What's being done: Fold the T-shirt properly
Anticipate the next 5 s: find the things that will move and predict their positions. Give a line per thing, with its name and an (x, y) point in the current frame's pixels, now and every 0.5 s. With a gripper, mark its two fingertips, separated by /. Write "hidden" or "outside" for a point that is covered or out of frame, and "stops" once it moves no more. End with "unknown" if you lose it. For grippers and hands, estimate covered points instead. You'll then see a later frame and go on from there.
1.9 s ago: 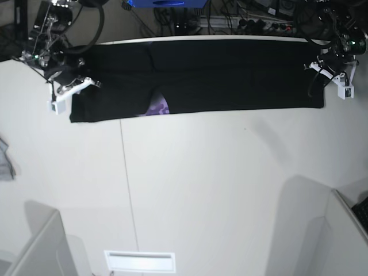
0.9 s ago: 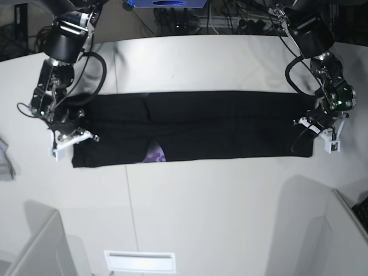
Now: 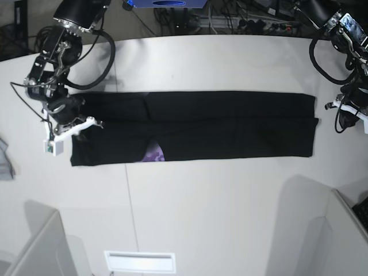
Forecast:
black T-shirt with sun print: (193, 126) (193, 126) (193, 126) (196, 126) (204, 125) (203, 125) (193, 125) (186, 125) (182, 125) (180, 126) (177, 126)
robot's left gripper: (346, 127)/(342, 128) (331, 124)/(311, 131) (314, 127)/(294, 134) (305, 129)/(303, 130) (321, 130)/(319, 131) (315, 129)/(313, 130) (285, 133)/(283, 133) (256, 130)/(254, 130) (236, 132)/(234, 132) (229, 138)/(227, 137) (208, 137)/(206, 136)
robot's right gripper: (86, 144)/(86, 144) (87, 135)/(87, 135) (88, 131)/(88, 131) (87, 131)/(87, 131) (87, 130)/(87, 130) (91, 132)/(91, 132) (91, 129)/(91, 129) (81, 127)/(81, 127) (80, 123)/(80, 123) stops

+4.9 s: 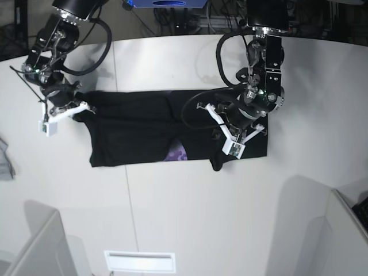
black T-shirt with sun print: (178, 126) (177, 126) (177, 126) (177, 126) (177, 126) (177, 126) (177, 126) (177, 126) (178, 126) (183, 127) (193, 127)
robot's left gripper: (212, 138)/(210, 137) (207, 133)/(205, 132) (208, 133)/(206, 133) (184, 129)/(167, 119) (231, 132)/(228, 131) (324, 101)/(324, 101) (317, 99)/(317, 99) (281, 118)/(281, 118) (259, 129)/(259, 129) (260, 129)/(260, 129) (274, 126)/(273, 126)
robot's right gripper: (81, 124)/(81, 124) (81, 124)/(80, 124) (81, 124)/(80, 124) (81, 124)/(80, 124) (78, 140)/(78, 139) (90, 147)/(75, 137) (101, 141)/(86, 134) (106, 137)/(96, 133) (105, 140)/(104, 140) (123, 151)/(121, 151) (161, 152)/(159, 152)

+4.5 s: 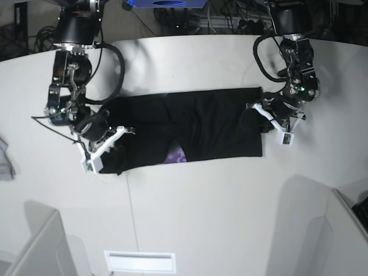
black T-shirt with sun print: (183, 127) (193, 127) (204, 126) (214, 126) (218, 126) (221, 125) (221, 125) (221, 125) (223, 125) stops
robot's left gripper: (260, 129)/(260, 129) (274, 126)/(273, 126) (273, 126)/(273, 126) (273, 125)/(273, 125) (272, 122)/(272, 122) (272, 121)/(272, 121) (275, 111)/(275, 111) (314, 88)/(314, 88) (321, 85)/(321, 85) (322, 85)/(322, 85) (311, 105)/(311, 105)
robot's right gripper: (123, 151)/(121, 151) (161, 152)/(159, 152) (201, 144)/(199, 145) (224, 146)/(223, 146) (244, 139)/(242, 139) (254, 135)/(253, 136) (247, 138)/(245, 139) (253, 137)/(239, 139) (273, 120)/(254, 128) (300, 115)/(282, 127) (205, 152)/(205, 152)

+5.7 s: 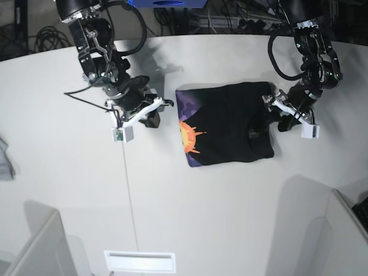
black T-shirt with sun print: (225, 124) (226, 124) (220, 118) (205, 107) (196, 106) (186, 113) (175, 118) stops
robot's left gripper: (278, 132)/(257, 132) (262, 130)/(244, 133) (248, 125)/(245, 124) (221, 123)/(219, 120) (208, 129)/(208, 125) (183, 138)/(182, 135) (171, 137)/(172, 133) (168, 139)/(168, 135) (163, 153)/(166, 137) (166, 204)/(162, 180) (254, 161)/(254, 161)
robot's right gripper: (155, 130)/(155, 130) (153, 125)/(153, 125) (137, 123)/(137, 123) (86, 99)/(86, 99) (85, 79)/(85, 78) (85, 83)/(84, 82) (84, 87)/(84, 87) (84, 87)/(84, 87) (85, 87)/(85, 87) (86, 86)/(86, 86) (88, 95)/(88, 95)

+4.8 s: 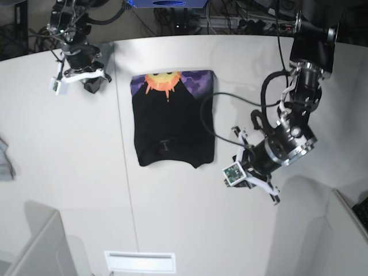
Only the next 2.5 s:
robot's left gripper: (226, 187)/(225, 185) (268, 119)/(268, 119) (275, 47)/(275, 47) outside outside (233, 3)/(233, 3)
robot's right gripper: (91, 94)/(91, 94) (85, 83)/(85, 83) (81, 35)/(81, 35) outside outside outside

